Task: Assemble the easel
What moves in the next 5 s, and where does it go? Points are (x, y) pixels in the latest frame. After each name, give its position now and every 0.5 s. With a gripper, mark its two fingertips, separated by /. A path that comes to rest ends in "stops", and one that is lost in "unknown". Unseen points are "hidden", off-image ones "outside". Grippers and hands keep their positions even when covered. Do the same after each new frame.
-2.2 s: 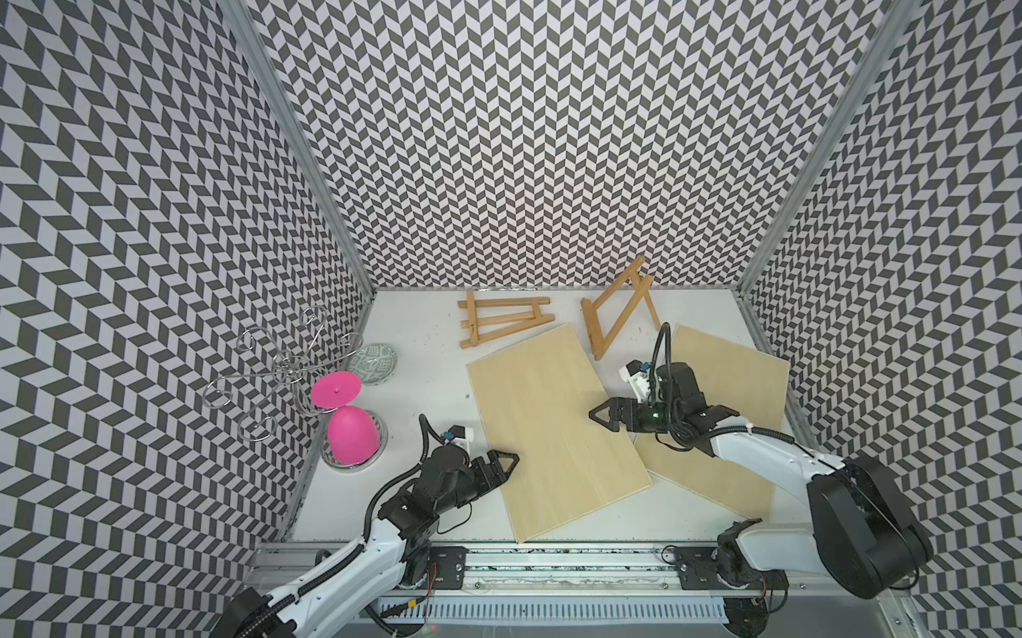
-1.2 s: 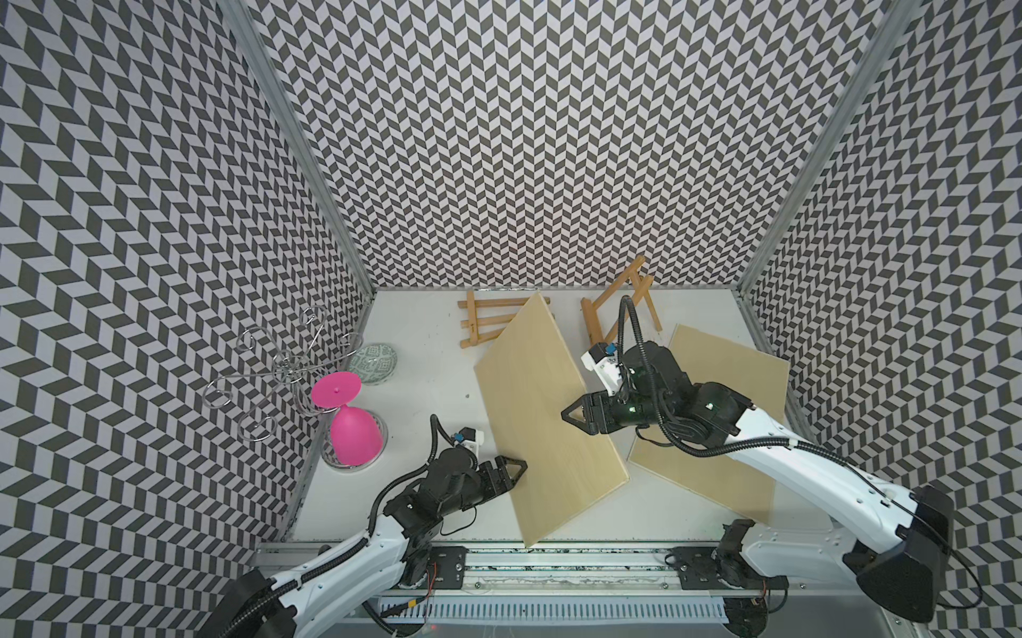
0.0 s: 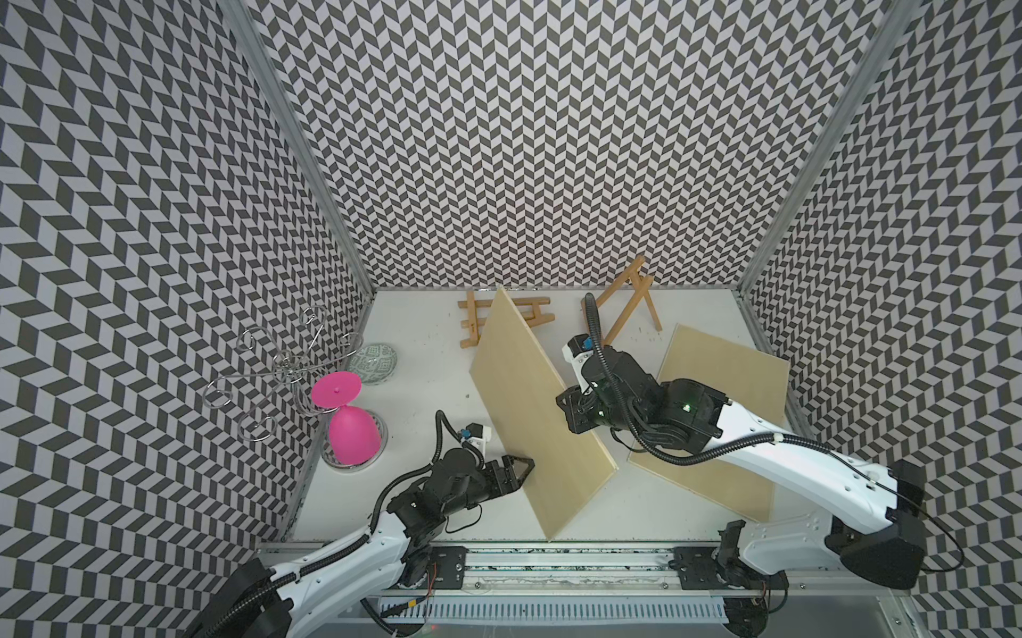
light plywood board: (535, 412) (533, 413) (557, 407) (586, 349) (622, 302) (623, 308) (636, 308) (642, 303) (644, 299) stops
small wooden easel: (618, 306) (618, 306) (618, 306) (618, 306) (618, 306) (619, 306) (628, 306) (635, 306) stops
robot's left gripper: (512, 471)/(533, 463) (513, 461)/(536, 454) (520, 424)/(546, 421) (522, 390)/(546, 385) (534, 365)/(557, 356) (535, 362)/(558, 354) (533, 365)/(556, 358) (529, 366)/(555, 360) (525, 371)/(554, 366) stops
robot's right gripper: (557, 400)/(562, 398) (558, 400)/(562, 399) (581, 395)/(585, 394) (606, 361)/(610, 360) (649, 299)/(654, 299) (643, 297)/(647, 297) (661, 295)/(666, 296) (673, 293)/(678, 293) (665, 280)/(669, 281) (665, 274)/(669, 275) (671, 272)/(675, 273)

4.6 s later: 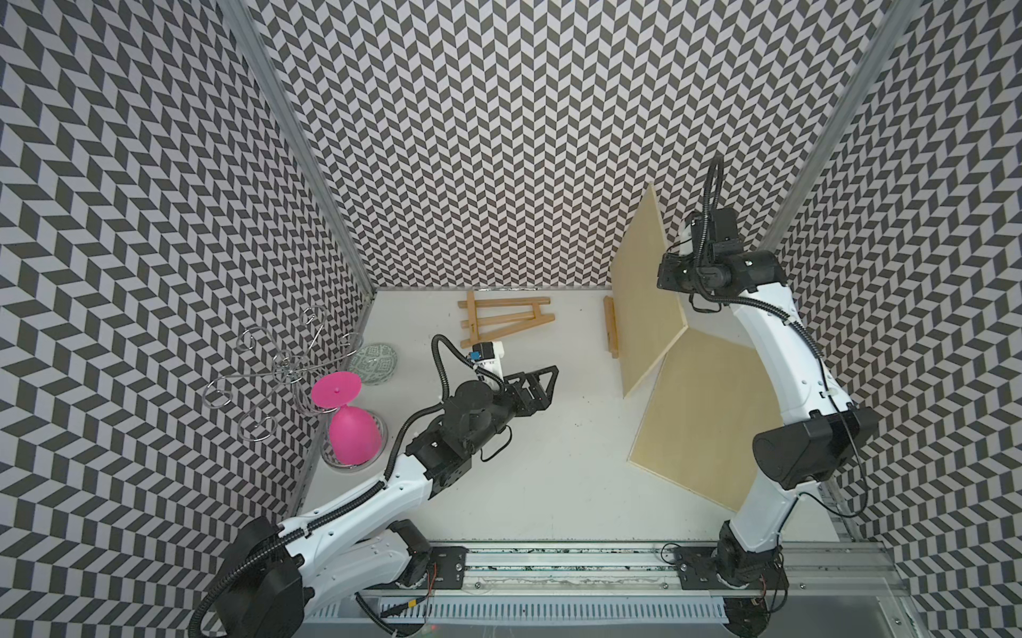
small wooden easel: (500, 317) (500, 317) (500, 317) (500, 317) (500, 317) (500, 317) (500, 317) (500, 317) (500, 317) (504, 321) (514, 333)
robot's left gripper: (525, 373)/(556, 368) (523, 373)/(553, 367) (520, 372)/(551, 365) (516, 371)/(547, 364) (511, 366)/(545, 363) (505, 346)/(543, 353) (511, 333)/(543, 350) (513, 330)/(541, 347) (510, 319)/(535, 332) (512, 325)/(530, 334) (527, 345)/(541, 352)
robot's right gripper: (666, 272)/(670, 273) (672, 272)/(677, 273) (681, 256)/(698, 261) (688, 242)/(721, 254) (639, 277)/(680, 283) (593, 357)/(630, 347) (577, 401)/(610, 387) stops

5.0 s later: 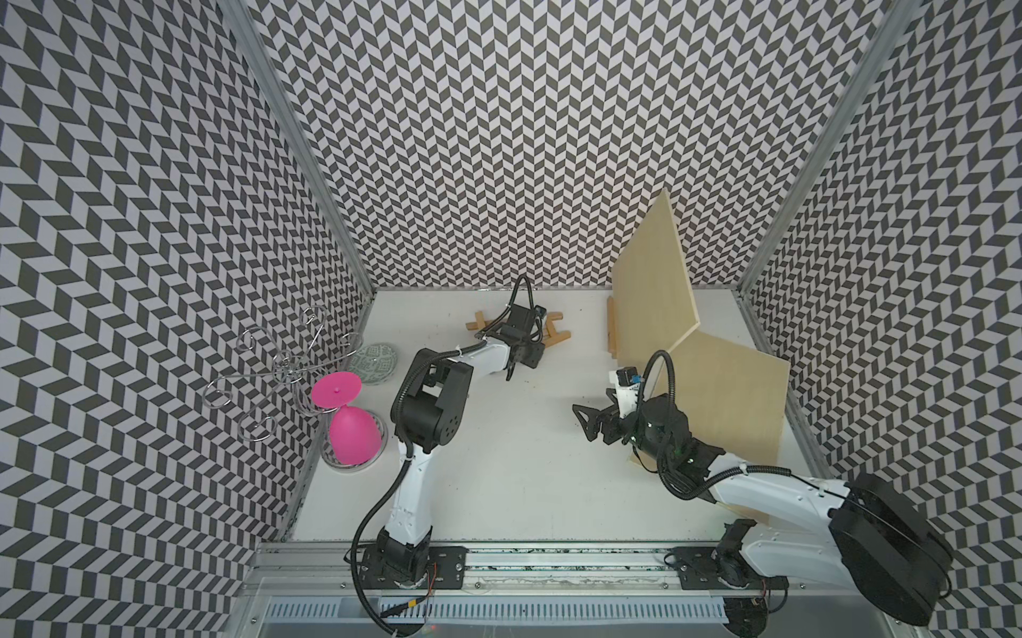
small wooden easel: (514, 333) (522, 352) (521, 352) (515, 361) (525, 368) (535, 373) (541, 380) (560, 392) (574, 400) (576, 405) (575, 409)
robot's left gripper: (527, 345)/(541, 352) (534, 358)/(551, 368) (534, 357)/(546, 364) (531, 366)/(537, 370) (539, 372)/(545, 375) (555, 381)/(562, 386) (557, 396)/(563, 403) (575, 410)/(580, 418) (589, 420)/(593, 428) (592, 426)/(597, 435) (583, 425)/(587, 434)
robot's right gripper: (574, 406)/(605, 391) (576, 404)/(608, 389) (577, 403)/(609, 389) (577, 403)/(609, 389) (579, 403)/(611, 389) (581, 417)/(610, 396) (571, 430)/(596, 401) (567, 432)/(590, 400) (565, 437)/(587, 404) (571, 426)/(598, 399) (581, 417)/(611, 395)

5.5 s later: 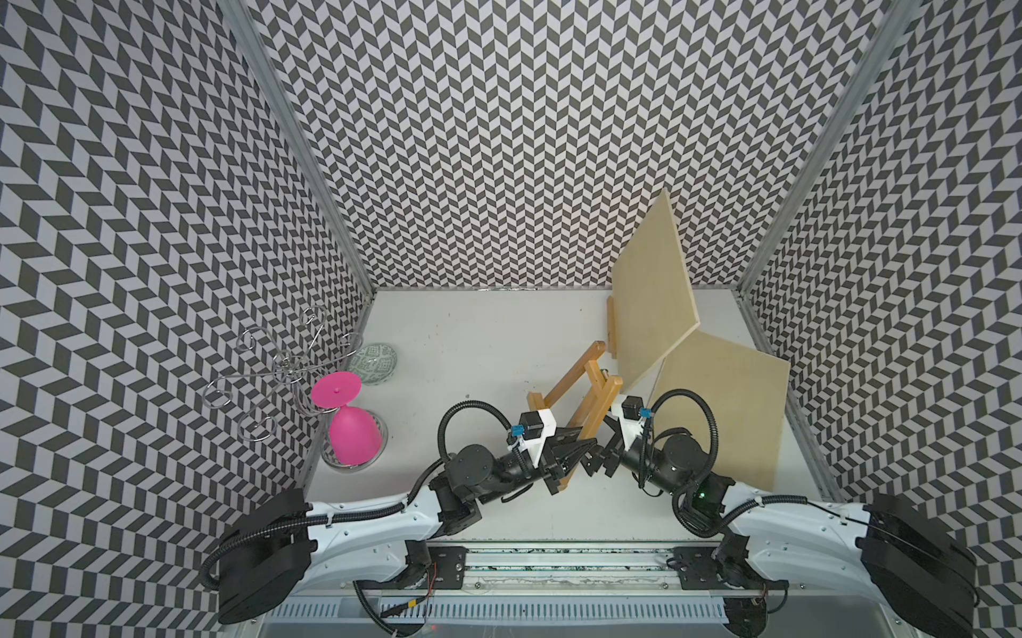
small wooden easel: (575, 413) (570, 417) (563, 418) (562, 410) (547, 374) (517, 338) stops
robot's left gripper: (591, 431)/(596, 439) (589, 435)/(594, 444) (576, 442)/(580, 451) (575, 433)/(581, 441) (561, 367)/(568, 372) (539, 347)/(546, 349) (538, 333)/(545, 334) (543, 341)/(549, 343) (542, 336)/(548, 339) (528, 324)/(541, 330) (538, 340)/(554, 346)
robot's right gripper: (565, 437)/(590, 407) (581, 412)/(614, 396) (594, 408)/(629, 398) (592, 408)/(628, 399) (599, 413)/(633, 400) (601, 414)/(635, 399) (599, 414)/(634, 400) (599, 414)/(634, 400) (599, 414)/(634, 400) (600, 413)/(636, 399) (617, 396)/(653, 391)

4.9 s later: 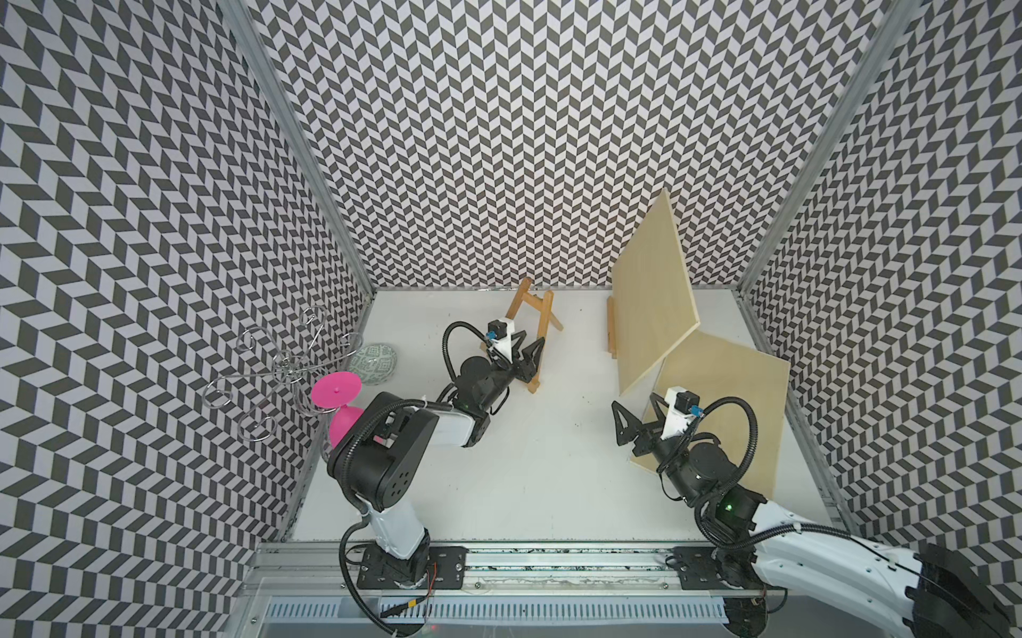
light plywood board: (715, 415) (715, 415) (715, 415) (715, 415) (715, 415) (715, 415) (710, 411) (688, 397) stops
robot's left gripper: (527, 332)/(545, 339) (559, 375)/(574, 381) (546, 378)/(560, 380) (534, 378)/(549, 379) (551, 372)/(568, 376) (558, 388)/(575, 392) (556, 391)/(573, 396) (553, 388)/(572, 392) (552, 395)/(570, 398) (564, 409)/(582, 414) (563, 410)/(582, 415)
robot's right gripper: (615, 402)/(651, 395) (625, 391)/(659, 393) (652, 398)/(685, 408) (694, 386)/(725, 409) (760, 397)/(783, 435) (777, 419)/(799, 461) (757, 428)/(776, 468) (701, 424)/(724, 460) (742, 356)/(764, 390) (728, 324)/(752, 348) (722, 321)/(746, 341)

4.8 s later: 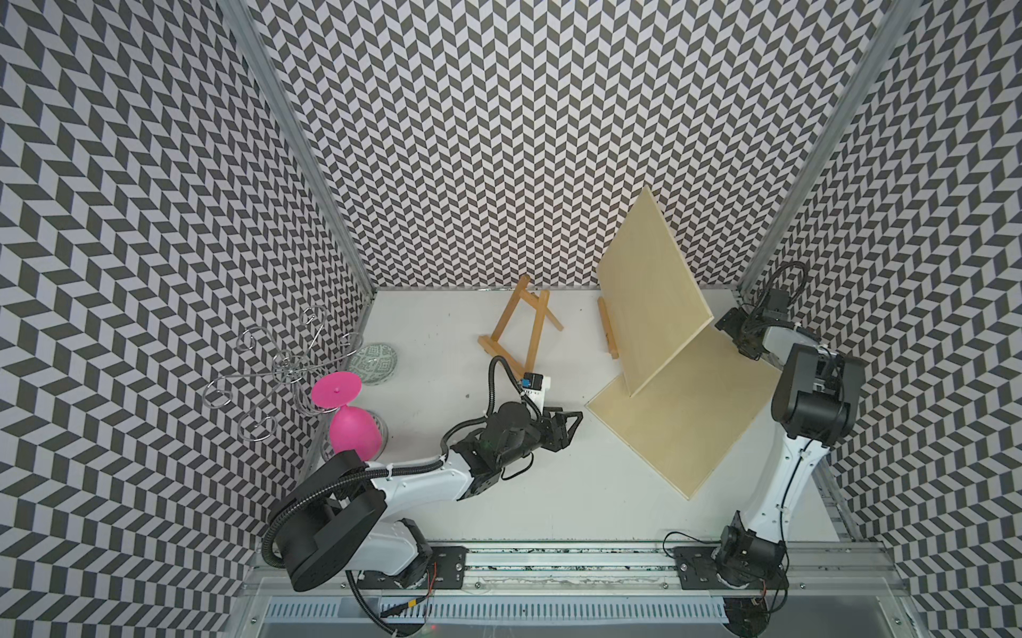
light plywood board: (685, 394) (685, 394) (679, 409) (666, 431) (653, 439) (640, 444) (635, 445) (630, 445) (623, 445) (601, 449) (581, 455)
robot's left gripper: (564, 410)/(583, 415) (563, 410)/(582, 414) (559, 409)/(579, 412) (535, 426)/(555, 427) (534, 447)/(554, 446) (521, 433)/(541, 430) (530, 378)/(546, 378) (543, 356)/(556, 356) (537, 382)/(554, 382) (508, 435)/(527, 431) (476, 447)/(499, 438)
robot's right gripper: (722, 322)/(745, 343) (721, 317)/(745, 337) (722, 334)/(746, 356) (719, 358)/(744, 384) (715, 374)/(738, 402) (708, 386)/(729, 414) (702, 390)/(722, 417) (698, 391)/(718, 416) (689, 392)/(711, 415) (665, 407)/(688, 427) (649, 423)/(673, 442)

